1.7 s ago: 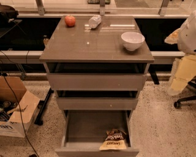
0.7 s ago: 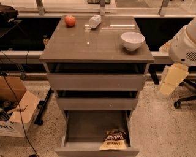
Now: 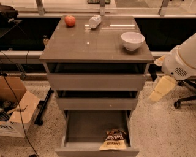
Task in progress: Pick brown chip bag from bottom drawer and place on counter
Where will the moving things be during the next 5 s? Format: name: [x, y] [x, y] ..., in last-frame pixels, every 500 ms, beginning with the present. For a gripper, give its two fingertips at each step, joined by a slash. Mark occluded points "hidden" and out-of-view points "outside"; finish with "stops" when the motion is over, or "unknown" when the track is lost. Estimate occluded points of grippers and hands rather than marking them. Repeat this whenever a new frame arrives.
robot gripper with yellow fingers: [150, 102]/[155, 63] [148, 104]/[152, 68] [142, 106]/[148, 73] [133, 108]/[144, 79] [127, 112]/[140, 88] [125, 117]/[139, 96] [124, 118]/[138, 99] [123, 120]/[137, 103] [123, 124]/[137, 112] [122, 129]/[137, 119] [122, 134]/[137, 127]

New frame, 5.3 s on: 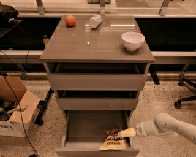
brown chip bag: [114, 140] [114, 140] [114, 140] [114, 140] [113, 140] [113, 140] [115, 140] [116, 135] [121, 130] [128, 124] [135, 118]
robot gripper with yellow fingers: [119, 135]/[134, 128] [119, 136]/[134, 130] [116, 138]/[130, 133] [114, 141]/[127, 137] [113, 143]/[123, 141] [114, 144]/[121, 143] [116, 142]/[119, 141] [118, 138]/[120, 136] [124, 132]/[126, 129] [133, 125]/[135, 122] [141, 119]/[143, 115]

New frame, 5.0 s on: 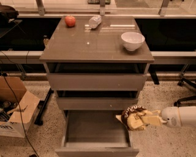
brown chip bag: [135, 118] [135, 111] [135, 103] [135, 104] [134, 99] [130, 84] [125, 70] [112, 54] [100, 44] [96, 42] [93, 39]
robot gripper with yellow fingers: [141, 119]/[143, 115] [143, 111]/[145, 107] [145, 103]/[147, 98] [144, 103]/[146, 98] [143, 97]/[145, 92] [140, 82]/[142, 76] [135, 66]/[137, 59] [122, 48]/[124, 42] [109, 36]/[111, 31] [105, 33]/[107, 28] [101, 31]/[103, 26]

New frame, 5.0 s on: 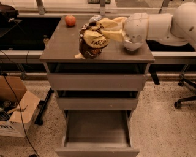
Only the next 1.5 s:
brown chip bag: [93, 39] [91, 34] [91, 33] [91, 32]
robot gripper with yellow fingers: [101, 31]/[103, 26] [99, 28]/[101, 23] stops

